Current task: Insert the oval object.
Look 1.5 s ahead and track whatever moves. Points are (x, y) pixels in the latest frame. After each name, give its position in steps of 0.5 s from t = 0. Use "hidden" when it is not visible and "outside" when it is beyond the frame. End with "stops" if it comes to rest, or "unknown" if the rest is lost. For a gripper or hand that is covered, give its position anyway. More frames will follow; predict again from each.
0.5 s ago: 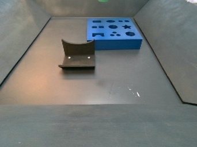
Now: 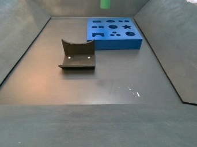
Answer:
green oval peg: (105, 4) (110, 10) stops

